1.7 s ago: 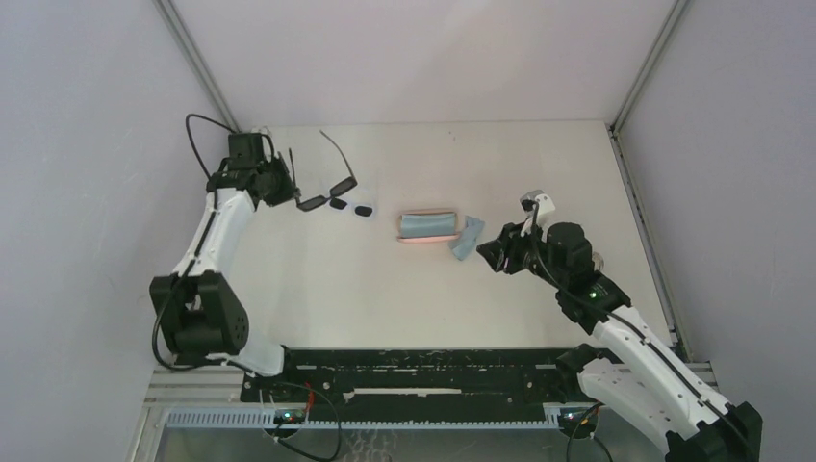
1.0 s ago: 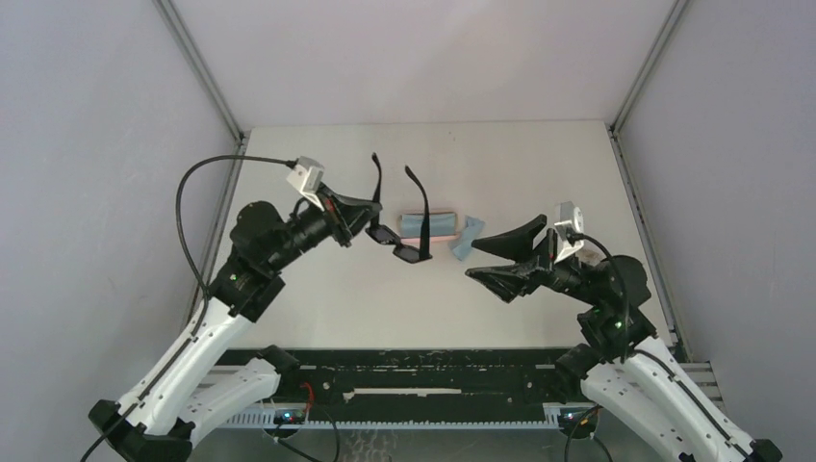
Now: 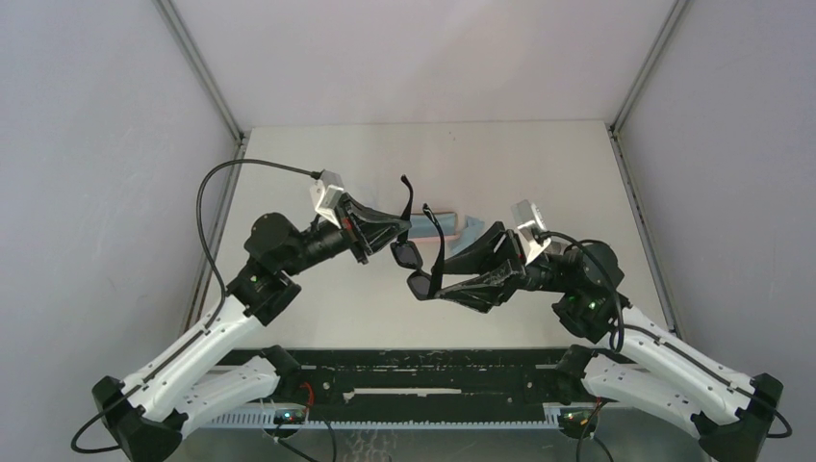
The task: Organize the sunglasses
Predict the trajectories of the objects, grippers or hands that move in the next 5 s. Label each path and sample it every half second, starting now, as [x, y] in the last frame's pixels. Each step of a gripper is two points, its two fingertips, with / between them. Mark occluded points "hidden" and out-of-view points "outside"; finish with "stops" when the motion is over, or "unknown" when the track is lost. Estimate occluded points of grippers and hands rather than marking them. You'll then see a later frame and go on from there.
black sunglasses: [420, 257] [419, 259] [419, 260] [421, 267] [424, 279] [427, 291] stops
left gripper: [411, 223]/[408, 228] [413, 225]/[411, 230] [415, 226]/[414, 234] [391, 224]/[396, 243] [349, 231]/[361, 242] [310, 237]/[331, 241] [317, 239]/[338, 244] [329, 241]/[347, 245] [327, 249]/[342, 253] [322, 251]/[336, 255] [320, 251]/[334, 255]
right gripper: [433, 268]/[436, 294] [431, 282]/[433, 296] [428, 294]/[430, 299] [430, 295]/[431, 301] [434, 299]/[434, 307] [437, 303]/[437, 311] [437, 304]/[437, 313] [436, 281]/[441, 291] stops

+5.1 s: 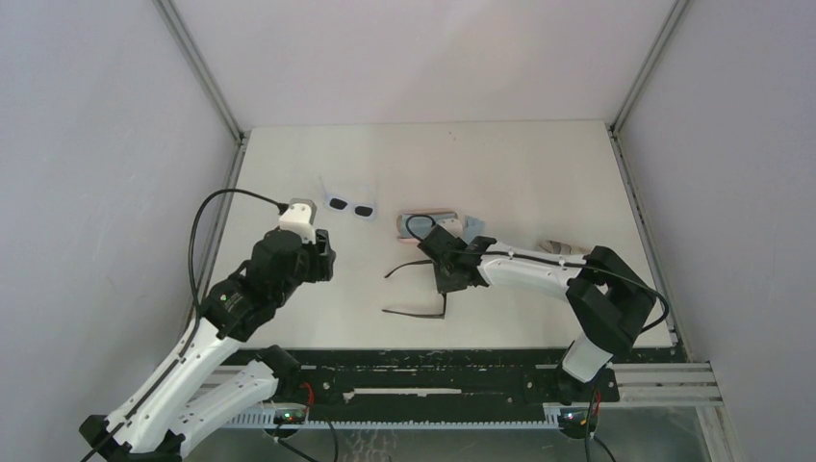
black sunglasses: [430, 288] [431, 291] [433, 286] [431, 293] [432, 286] [435, 284] [429, 284] [427, 283] [460, 265] [486, 247] [474, 252]
left gripper: [320, 251]/[334, 255] [320, 251]/[334, 255] [328, 249]/[342, 253] [357, 251]/[370, 256] [378, 263]/[387, 270] [389, 268]/[397, 276] [402, 266]/[411, 274] [410, 264]/[419, 272] [406, 261]/[415, 268] [406, 266]/[413, 275] [420, 265]/[424, 274]
right gripper: [441, 283]/[446, 290] [441, 283]/[447, 288] [444, 277]/[450, 282] [440, 278]/[445, 283] [441, 273]/[446, 278] [442, 273]/[447, 279] [435, 274]/[440, 279] [434, 274]/[439, 279] [468, 258]/[470, 263] [492, 242]/[492, 247] [479, 248]/[479, 253]

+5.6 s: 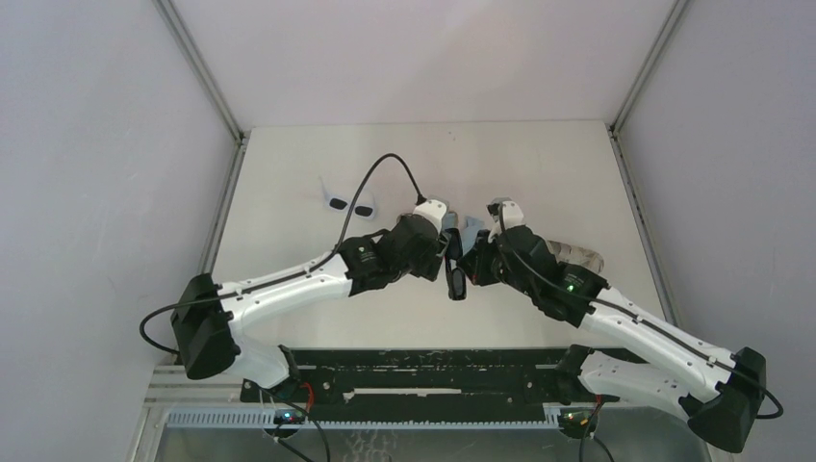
black sunglasses: [455, 264] [469, 269] [482, 273] [491, 276] [491, 277] [492, 276] [492, 276] [488, 268] [476, 249] [464, 229] [458, 219]
left gripper: [440, 250]/[441, 259] [434, 251]/[434, 260] [427, 252]/[428, 261] [421, 251]/[421, 260] [413, 246]/[416, 255] [406, 237]/[410, 246] [407, 220]/[409, 229] [412, 216]/[414, 225] [416, 210]/[417, 218] stops
right gripper: [459, 260]/[459, 265] [473, 265]/[473, 270] [487, 270]/[487, 275] [496, 273]/[496, 279] [496, 274]/[496, 279] [497, 273]/[497, 278] [497, 273]/[497, 278] [492, 265]/[492, 270] [481, 246]/[481, 251] [469, 225]/[469, 230] [463, 215]/[463, 220]

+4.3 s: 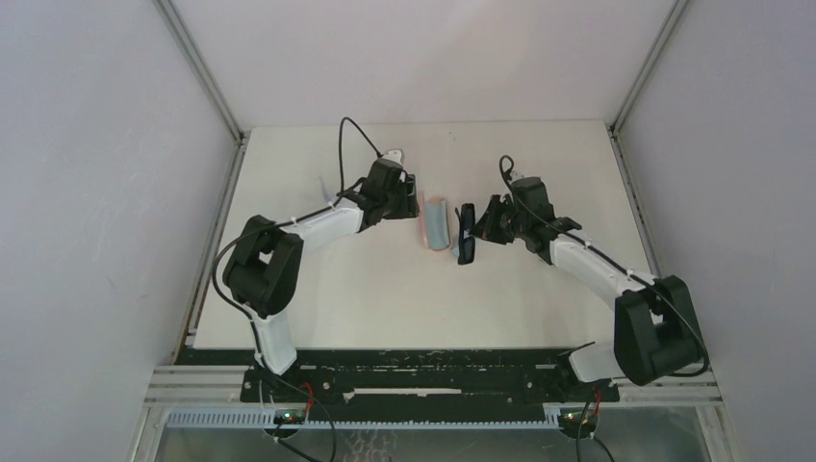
black sunglasses: [467, 234] [460, 223] [461, 217] [464, 217] [468, 221] [473, 226] [478, 231] [473, 230] [468, 228] [464, 226] [459, 227]
pink glasses case: [435, 223] [427, 223] [425, 223] [425, 223] [430, 224] [440, 225] [449, 227] stops
white sunglasses: [349, 204] [349, 204] [349, 203] [352, 198] [357, 197] [363, 199] stops
left gripper: [417, 205]/[418, 213] [417, 205]/[418, 213] [401, 211]/[403, 219] [395, 218]/[398, 226] [408, 216]/[410, 224] [425, 209]/[427, 217] [440, 204]/[442, 212] [439, 208]/[442, 216] [439, 211]/[441, 219] stops
right gripper: [472, 230]/[472, 235] [465, 219]/[465, 224] [465, 213]/[465, 218] [467, 213]/[467, 219] [472, 218]/[472, 223] [478, 223]/[478, 228] [483, 227]/[483, 232] [478, 227]/[478, 232] [473, 226]/[473, 231] [468, 225]/[468, 230] [464, 226]/[464, 231]

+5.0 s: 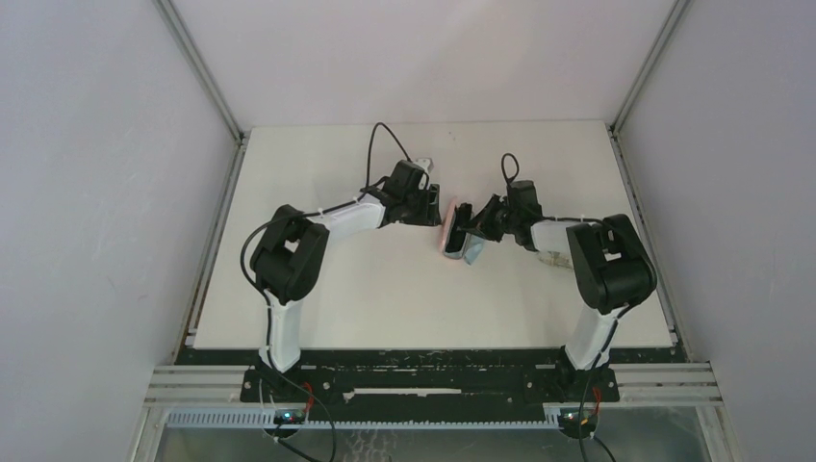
left gripper: [439, 214]/[441, 222] [439, 214]/[441, 222] [439, 215]/[441, 222] [439, 215]/[442, 223] [440, 216]/[442, 223] [438, 217]/[441, 224] [434, 206]/[437, 213] [452, 206]/[455, 211] [453, 214]/[455, 219] stops

